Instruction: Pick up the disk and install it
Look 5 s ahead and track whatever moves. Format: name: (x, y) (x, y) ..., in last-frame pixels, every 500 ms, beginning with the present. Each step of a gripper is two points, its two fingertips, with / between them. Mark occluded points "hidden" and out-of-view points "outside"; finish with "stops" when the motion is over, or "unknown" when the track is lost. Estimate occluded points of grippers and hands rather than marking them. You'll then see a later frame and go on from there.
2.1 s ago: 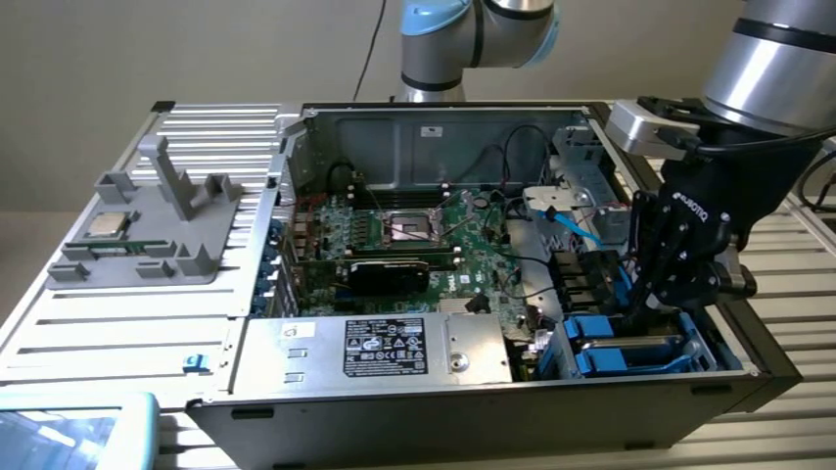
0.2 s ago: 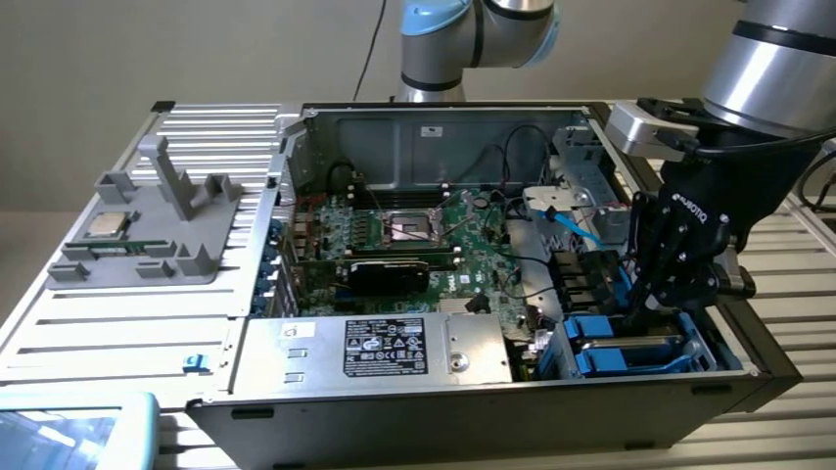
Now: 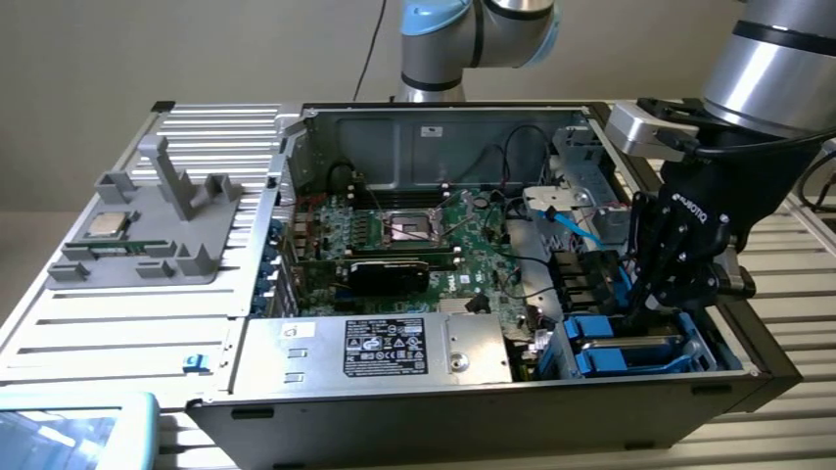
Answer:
gripper: (636, 313)/(640, 319) (636, 308)/(644, 321) (637, 307)/(645, 320) (637, 307)/(645, 320) (637, 307)/(645, 319) (638, 299)/(651, 319) (655, 284)/(669, 304) (668, 274)/(683, 294) (668, 267)/(684, 287) (657, 265)/(672, 284) (646, 265)/(660, 285)

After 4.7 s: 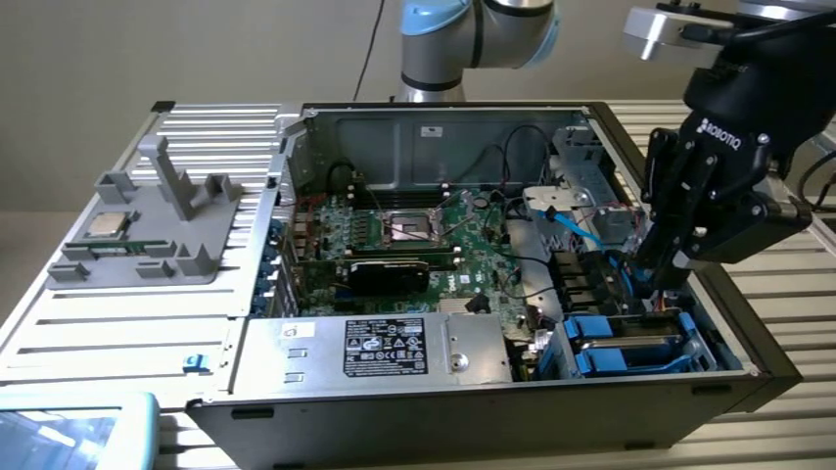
gripper: (652, 265)/(667, 284) (642, 265)/(656, 284) (639, 263)/(653, 282) (639, 263)/(653, 282) (639, 263)/(653, 282) (639, 263)/(652, 282) (638, 265)/(652, 284) (639, 267)/(653, 286) (635, 268)/(648, 288) (633, 271)/(646, 290) (632, 274)/(645, 294)

